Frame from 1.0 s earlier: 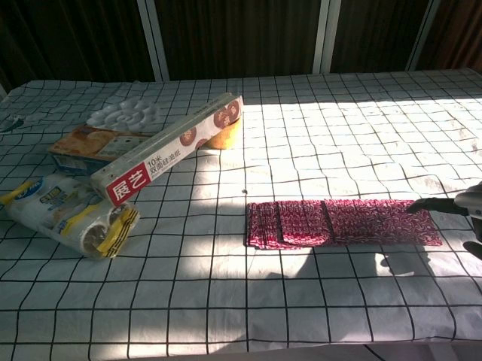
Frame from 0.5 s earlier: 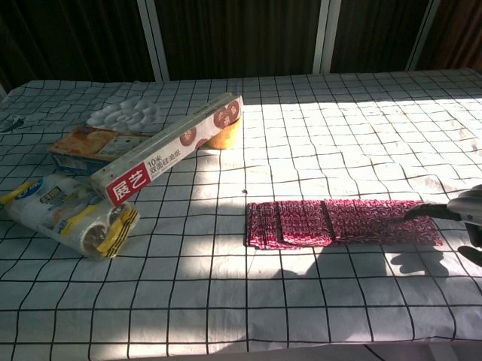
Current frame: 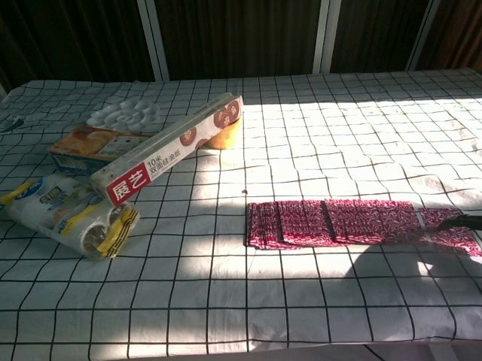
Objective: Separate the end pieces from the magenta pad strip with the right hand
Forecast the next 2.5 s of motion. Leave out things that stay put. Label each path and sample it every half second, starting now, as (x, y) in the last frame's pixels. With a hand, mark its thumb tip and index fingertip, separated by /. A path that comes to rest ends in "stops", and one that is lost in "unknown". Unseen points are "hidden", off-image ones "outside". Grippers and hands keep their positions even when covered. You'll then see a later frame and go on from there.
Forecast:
magenta patterned card: (450, 232) (480, 249) stops
magenta patterned card: (401, 223) (401, 223) (401, 223) (411, 212) (438, 195) (452, 189)
right robot hand: (480, 259)/(435, 229) (480, 257)/(468, 226) (463, 253)/(421, 225) (463, 242)/(412, 215) (477, 215)/(438, 188) outside

